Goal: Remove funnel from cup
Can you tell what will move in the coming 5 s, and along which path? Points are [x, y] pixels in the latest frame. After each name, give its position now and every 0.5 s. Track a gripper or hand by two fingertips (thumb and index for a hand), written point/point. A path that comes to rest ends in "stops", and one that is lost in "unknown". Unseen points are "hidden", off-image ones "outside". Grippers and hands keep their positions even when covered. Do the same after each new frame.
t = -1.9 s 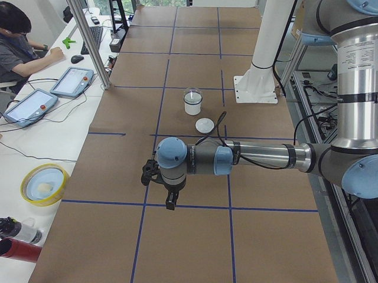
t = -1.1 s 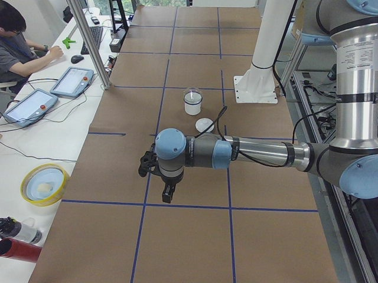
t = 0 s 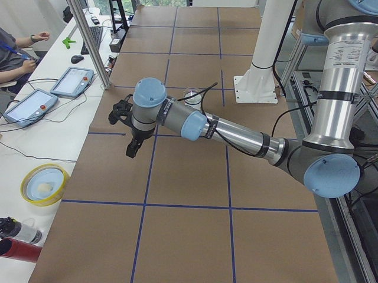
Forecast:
clear glass funnel: [193, 96] [193, 96] [193, 96] [193, 96] [193, 96] [192, 93] [191, 86] [188, 80] [164, 79] [151, 94] [139, 110]
human hand on the left: [34, 60]/[37, 63] [30, 68]/[32, 71] [28, 71]/[30, 74] stops
robot's left gripper: [137, 137]/[147, 119] [161, 106]/[164, 91] [182, 88]/[181, 75] [191, 92]/[189, 82] [191, 93]/[189, 86] [190, 91]/[190, 89] [191, 87]/[191, 86] [188, 73]/[188, 72] [157, 71]/[157, 71] [134, 94]/[134, 94] [131, 107]/[131, 107]

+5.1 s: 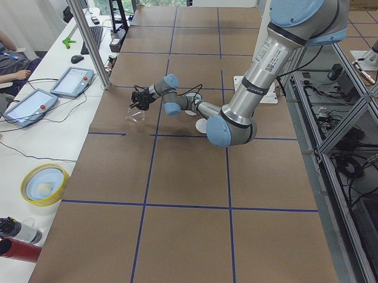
robot's left gripper: [132, 108]/[131, 107] [136, 109]/[130, 99] [146, 103]/[142, 88] [165, 104]/[165, 89] [184, 115]/[184, 101] [200, 124]/[200, 112] [205, 126]/[205, 115] [206, 126]/[205, 116] [205, 126]/[205, 117] [205, 124]/[205, 119] [203, 121]/[203, 117]

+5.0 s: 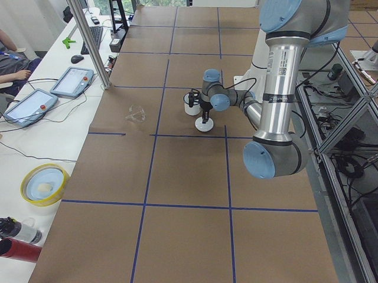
white round lid: [204, 124] [198, 111] [192, 99] [188, 91] [189, 93] [191, 94] [192, 95] stops
robot's left gripper: [203, 121]/[203, 117] [199, 111]/[199, 107] [192, 90]/[192, 86] [187, 90]/[187, 87] [190, 92]/[190, 88] [193, 93]/[193, 90] stops

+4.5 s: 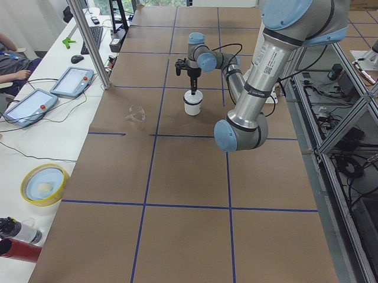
robot's left gripper: [193, 95]/[193, 91] [193, 96]/[193, 92] [193, 96]/[193, 92] [193, 97]/[193, 89] [193, 95]/[193, 85] [174, 98]/[178, 87] [153, 133]/[161, 118] [153, 184]/[158, 164] [169, 205]/[172, 183] stops

